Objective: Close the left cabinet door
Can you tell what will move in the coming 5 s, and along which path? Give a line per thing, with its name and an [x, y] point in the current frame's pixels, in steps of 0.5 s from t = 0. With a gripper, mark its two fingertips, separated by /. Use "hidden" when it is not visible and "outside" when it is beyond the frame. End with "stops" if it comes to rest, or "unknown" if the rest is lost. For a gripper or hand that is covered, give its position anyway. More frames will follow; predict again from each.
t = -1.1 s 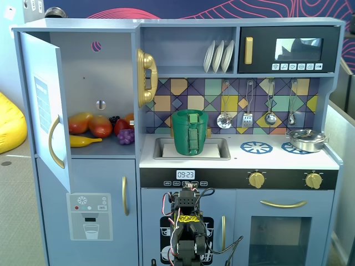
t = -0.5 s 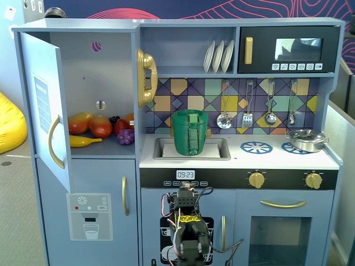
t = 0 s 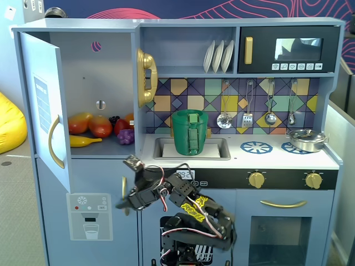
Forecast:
blue cabinet door with gold handle: [46, 107] [46, 107] [46, 107] [51, 106] [64, 102] [78, 96] [80, 94] stops
black robot gripper: [115, 206]/[118, 208] [62, 194]/[62, 204] [21, 194]/[21, 203] [27, 184]/[26, 193] [59, 162]/[55, 169] [93, 138]/[87, 143] [105, 136]/[99, 140] [117, 145]/[112, 147] [132, 167]/[129, 170] [153, 183]/[151, 187] [174, 199]/[173, 204]

